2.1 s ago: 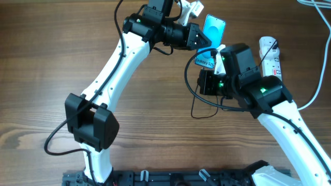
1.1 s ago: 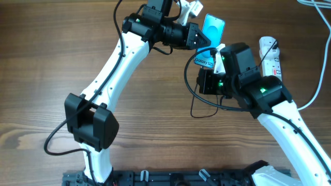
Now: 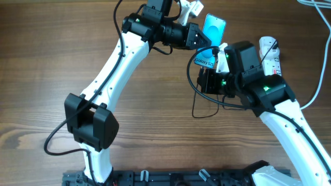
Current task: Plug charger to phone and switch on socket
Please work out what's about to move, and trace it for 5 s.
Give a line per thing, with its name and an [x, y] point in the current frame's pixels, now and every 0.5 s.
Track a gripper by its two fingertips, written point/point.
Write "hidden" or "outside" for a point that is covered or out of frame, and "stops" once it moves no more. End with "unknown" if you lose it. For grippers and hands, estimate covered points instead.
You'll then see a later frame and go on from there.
blue Galaxy S25 phone: [210, 41] [209, 40] [208, 40] [204, 40] [200, 37] [197, 29] [197, 21] [184, 18] [154, 25] [147, 27] [146, 27]
black charger cable plug: [202, 70] [201, 70] [200, 69] [198, 68] [198, 67] [205, 66] [211, 67] [206, 78] [191, 91] [183, 95] [182, 100]
robot's left gripper: [210, 44]/[210, 44] [209, 43]/[209, 43] [207, 43]/[208, 43] [205, 44]/[205, 44] [201, 43]/[201, 43] [197, 29]/[197, 29] [198, 21]/[198, 21] [180, 21]/[180, 21] [150, 28]/[151, 28] [146, 29]/[146, 29] [146, 29]/[146, 29]
robot's right gripper: [199, 79]/[200, 79] [200, 79]/[200, 79] [199, 78]/[199, 78] [199, 77]/[199, 77] [201, 67]/[201, 67] [203, 72]/[203, 72] [216, 70]/[216, 70] [212, 87]/[212, 87] [189, 94]/[190, 94] [184, 98]/[184, 98] [177, 100]/[190, 101]

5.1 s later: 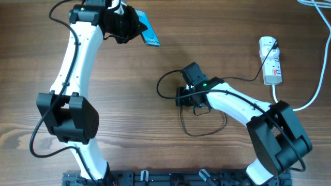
blue Galaxy S25 phone: [146, 27] [146, 29] [146, 29] [146, 29] [147, 29] [165, 18] [170, 18] [188, 23] [188, 22] [189, 23] [190, 24]
black charger cable plug: [180, 101] [180, 101] [180, 101] [180, 101] [180, 100] [169, 78] [175, 69] [181, 58] stops
robot's left gripper: [146, 29]/[146, 29] [145, 31]/[146, 30] [145, 31]/[146, 31] [145, 31]/[146, 31] [147, 30]/[147, 30] [165, 17]/[165, 17] [170, 19]/[170, 19] [186, 24]/[187, 24] [187, 24]/[187, 24] [189, 25]/[189, 25] [189, 25]/[189, 25]
robot's right gripper: [177, 100]/[190, 101] [179, 103]/[185, 104] [178, 104]/[184, 104] [180, 102]/[183, 103] [181, 102]/[181, 102] [170, 84]/[170, 84] [176, 75]/[176, 75] [180, 66]/[180, 66] stops

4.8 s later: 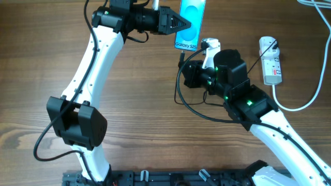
blue Galaxy S25 phone: [190, 24] [187, 23] [182, 20] [188, 23] [187, 23] [187, 23] [187, 23] [187, 24] [187, 23] [184, 26] [171, 44]
black charger cable plug: [182, 56] [182, 56] [182, 56] [181, 55] [181, 54] [180, 54] [180, 54] [180, 54] [180, 53] [178, 57] [169, 71]
robot's left gripper: [189, 25]/[189, 25] [187, 24]/[188, 24] [180, 21]/[180, 21] [186, 24]/[186, 24] [186, 24]/[186, 24] [186, 24]/[186, 24] [186, 24]/[186, 24] [186, 25]/[186, 25] [186, 24]/[186, 24] [185, 29]/[185, 29] [168, 48]/[168, 48]
robot's right gripper: [181, 64]/[181, 64] [181, 64]/[181, 64] [180, 63]/[180, 63] [179, 63]/[179, 63] [179, 63]/[179, 63] [179, 63]/[179, 63] [179, 62]/[179, 62] [179, 61]/[180, 61] [179, 60]/[180, 60] [176, 57]/[190, 56] [181, 84]/[204, 85]

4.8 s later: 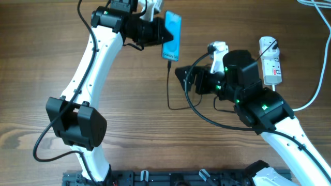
blue Galaxy S25 phone: [172, 36] [170, 57] [172, 71] [175, 73] [171, 74] stops
black charger cable plug: [169, 65] [168, 80] [171, 91] [174, 93] [170, 95] stops
robot's left gripper: [171, 39]/[172, 39] [166, 65]/[166, 65] [172, 72]/[173, 72] [175, 74]/[176, 74] [166, 76]/[176, 74] [152, 79]/[174, 77] [127, 51]/[154, 45] [111, 44]/[141, 37] stops
robot's right gripper: [177, 71]/[200, 71] [183, 92]/[207, 94] [182, 93]/[204, 95] [182, 96]/[204, 98] [182, 96]/[206, 99] [190, 102]/[215, 106] [200, 101]/[227, 107] [270, 53]/[295, 71] [315, 45]/outside [293, 58]/[309, 77] [285, 60]/[300, 78]

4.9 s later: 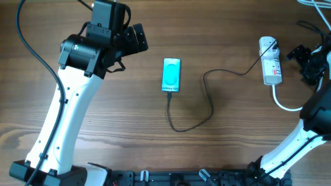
robot's right gripper: [287, 60]/[302, 78] [282, 60]/[297, 77] [278, 58]/[293, 76] [279, 58]/[294, 76] [278, 58]/[292, 76] [276, 60]/[290, 77] [275, 66]/[290, 85] [287, 59]/[307, 81] [255, 99]/[279, 112] [255, 103]/[277, 118] [254, 94]/[280, 102]

